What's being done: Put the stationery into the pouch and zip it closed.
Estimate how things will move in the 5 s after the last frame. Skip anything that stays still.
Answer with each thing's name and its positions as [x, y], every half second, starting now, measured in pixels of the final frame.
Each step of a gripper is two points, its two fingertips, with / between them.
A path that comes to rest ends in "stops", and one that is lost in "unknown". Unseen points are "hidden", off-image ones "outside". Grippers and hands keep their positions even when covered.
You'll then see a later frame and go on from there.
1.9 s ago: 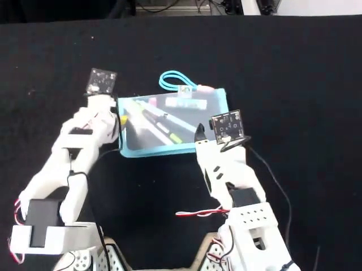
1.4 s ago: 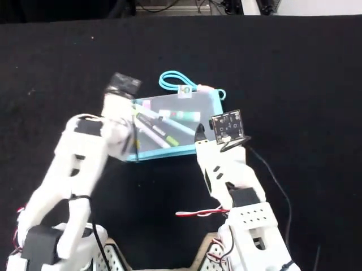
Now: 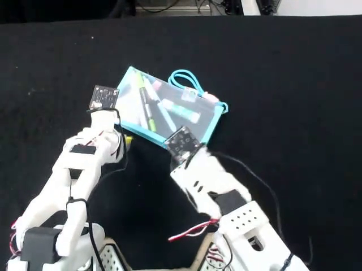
translucent blue-edged zipper pouch: [166, 108] [166, 108] [166, 108] [166, 108] [167, 108] [169, 109] [174, 110] stops
left gripper: [122, 139]/[132, 138] [109, 139]/[119, 137] [109, 139]/[118, 137] [105, 134]/[114, 132] [100, 122]/[108, 118] [104, 119]/[111, 115] [112, 126]/[119, 123] [108, 134]/[116, 131] [106, 133]/[116, 130] [106, 135]/[116, 134] [92, 155]/[101, 153]
right gripper: [173, 156]/[180, 150] [170, 163]/[178, 157] [180, 152]/[189, 147] [198, 137]/[208, 133] [202, 134]/[212, 131] [202, 134]/[212, 131] [202, 134]/[212, 131] [202, 134]/[212, 131] [203, 131]/[213, 127] [203, 128]/[213, 124] [208, 131]/[218, 128]

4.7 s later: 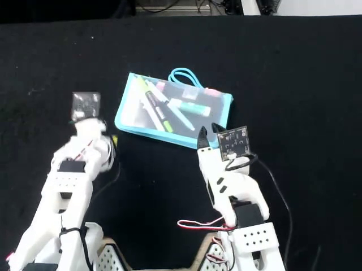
left gripper: [107, 137]/[117, 137] [82, 167]/[90, 164] [81, 167]/[89, 164] [81, 167]/[89, 164] [81, 169]/[88, 166] [78, 168]/[85, 165] [77, 171]/[84, 168] [78, 172]/[84, 169] [78, 174]/[85, 171] [83, 182]/[90, 179] [85, 184]/[92, 181]
right gripper: [203, 126]/[213, 123] [212, 134]/[222, 132] [213, 152]/[223, 149] [229, 150]/[238, 148] [230, 150]/[238, 149] [230, 150]/[238, 149] [228, 165]/[235, 164] [228, 174]/[235, 173] [227, 184]/[234, 183] stops

